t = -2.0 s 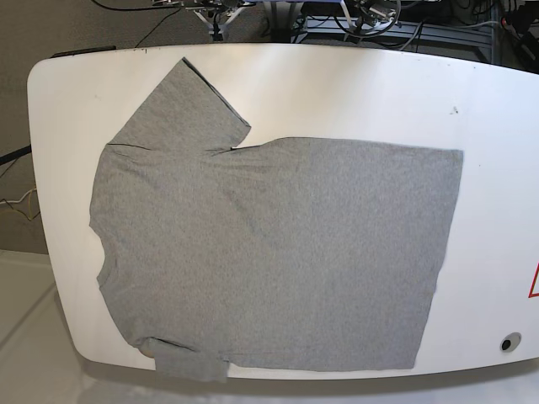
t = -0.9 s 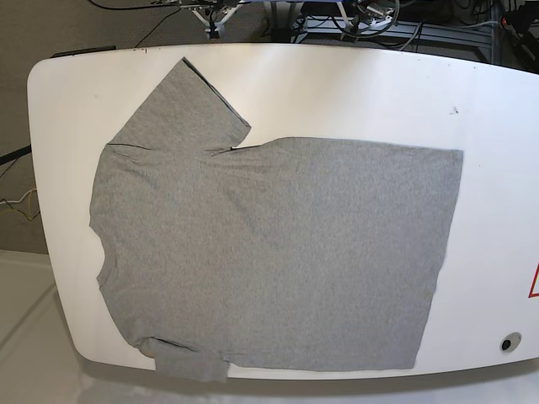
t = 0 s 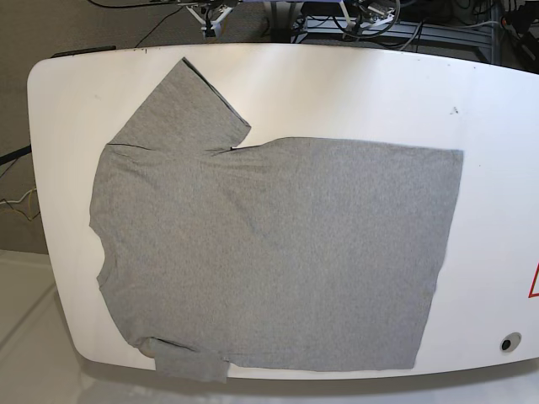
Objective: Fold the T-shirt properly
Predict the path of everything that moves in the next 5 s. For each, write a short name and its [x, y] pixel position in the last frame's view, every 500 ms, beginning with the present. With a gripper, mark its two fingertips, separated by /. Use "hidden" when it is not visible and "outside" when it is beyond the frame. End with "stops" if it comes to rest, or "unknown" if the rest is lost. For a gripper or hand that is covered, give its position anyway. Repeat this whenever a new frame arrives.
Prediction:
robot's right gripper: [226, 10]/[226, 10] [218, 8]/[218, 8] [218, 8]/[218, 8] [217, 7]/[217, 7] [210, 7]/[210, 7] [206, 9]/[206, 9] [210, 12]/[210, 12] [211, 13]/[210, 13] [209, 13]/[209, 13] [185, 1]/[185, 1] [208, 15]/[207, 15]

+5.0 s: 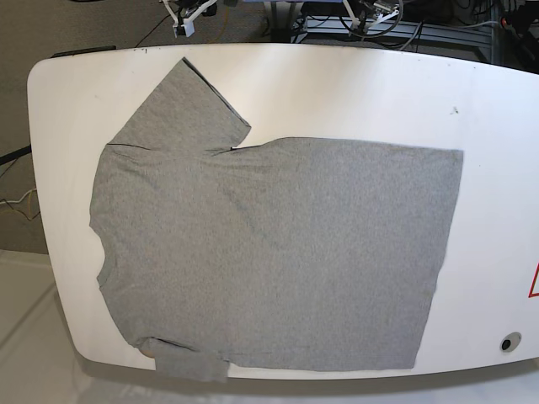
robot's left gripper: [358, 15]/[351, 12] [361, 17]/[353, 14] [373, 17]/[365, 14] [394, 23]/[386, 21] [404, 30]/[396, 28] [398, 42]/[389, 39] [411, 52]/[401, 50] [405, 44]/[396, 41] [408, 49]/[399, 47] [418, 41]/[407, 37] [430, 42]/[418, 38]
robot's right gripper: [208, 15]/[207, 15] [199, 35]/[199, 35] [192, 24]/[192, 24] [192, 23]/[192, 23] [193, 23]/[193, 23] [184, 20]/[183, 20] [182, 22]/[182, 22] [172, 30]/[172, 30] [170, 33]/[170, 33] [159, 16]/[159, 16] outside

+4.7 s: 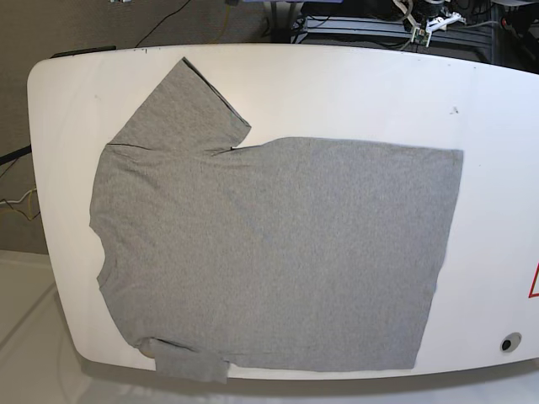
robot's left gripper: [422, 37]/[410, 33] [433, 47]/[421, 44] [437, 62]/[423, 58] [482, 108]/[466, 103] [505, 116]/[489, 112] [506, 123]/[489, 119] [508, 146]/[492, 141] [506, 147]/[490, 142] [517, 139]/[500, 134] stops
robot's right gripper: [143, 1]/[142, 1] [120, 5]/[119, 5] [114, 23]/[113, 24] [146, 53]/[137, 57] [162, 47]/[146, 55] [174, 70]/[150, 81] [164, 84]/[139, 94] [174, 89]/[150, 103] [196, 79]/[174, 97] [183, 101]/[159, 115] [202, 108]/[181, 126]

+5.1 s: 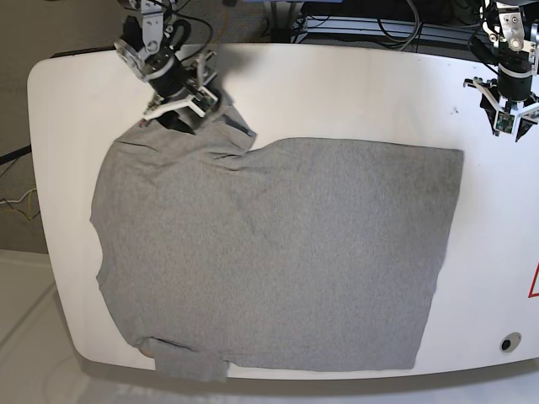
robot's left gripper: [515, 144]/[498, 139] [515, 143]/[498, 138] [516, 139]/[499, 134] [521, 154]/[504, 150] [518, 146]/[502, 142] [533, 164]/[515, 159] [513, 164]/[495, 159] [490, 163]/[470, 151] [495, 189]/[481, 173] [474, 194]/[459, 176] [460, 202]/[443, 184]
robot's right gripper: [214, 113]/[194, 133] [205, 124]/[184, 143] [167, 128]/[143, 142] [191, 131]/[170, 150] [174, 139]/[171, 142] [175, 155]/[172, 157] [178, 150]/[178, 150] [175, 146]/[173, 147] stops

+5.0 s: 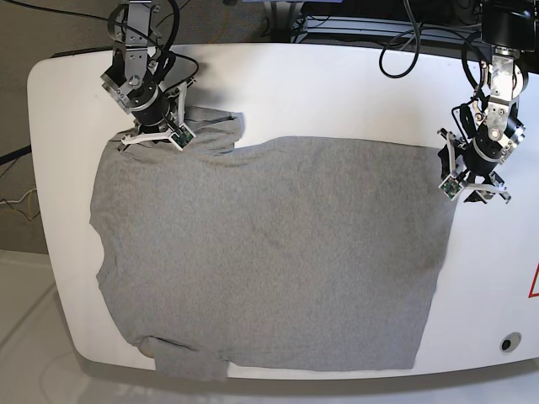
robot's left gripper: [460, 202]/[443, 184] [460, 196]/[443, 178] [435, 188]/[419, 169] [443, 177]/[429, 161] [428, 187]/[411, 172] [499, 199]/[472, 185] [503, 191]/[479, 182] [489, 193]/[466, 189] [509, 204]/[484, 197] [494, 188]/[471, 183] [465, 176]/[449, 175]
robot's right gripper: [174, 145]/[172, 146] [180, 139]/[164, 153] [181, 139]/[165, 153] [184, 139]/[168, 152] [183, 138]/[167, 151] [182, 137]/[165, 150] [182, 135]/[166, 147] stops

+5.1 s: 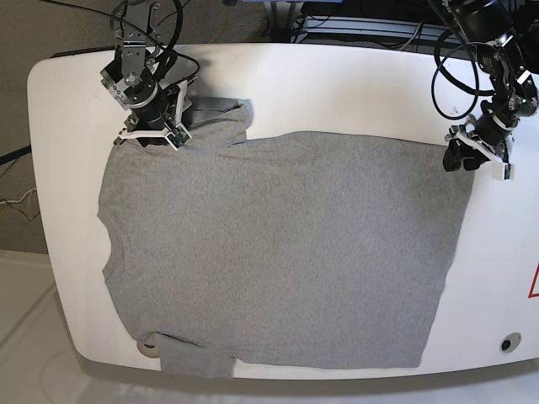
robot's left gripper: [466, 174]/[450, 174] [465, 175]/[447, 176] [465, 176]/[447, 177] [462, 174]/[446, 175] [468, 172]/[452, 173] [469, 178]/[457, 179] [481, 183]/[466, 185] [477, 183]/[464, 185] [476, 181]/[464, 183] [476, 175]/[462, 177] [474, 174]/[461, 176]

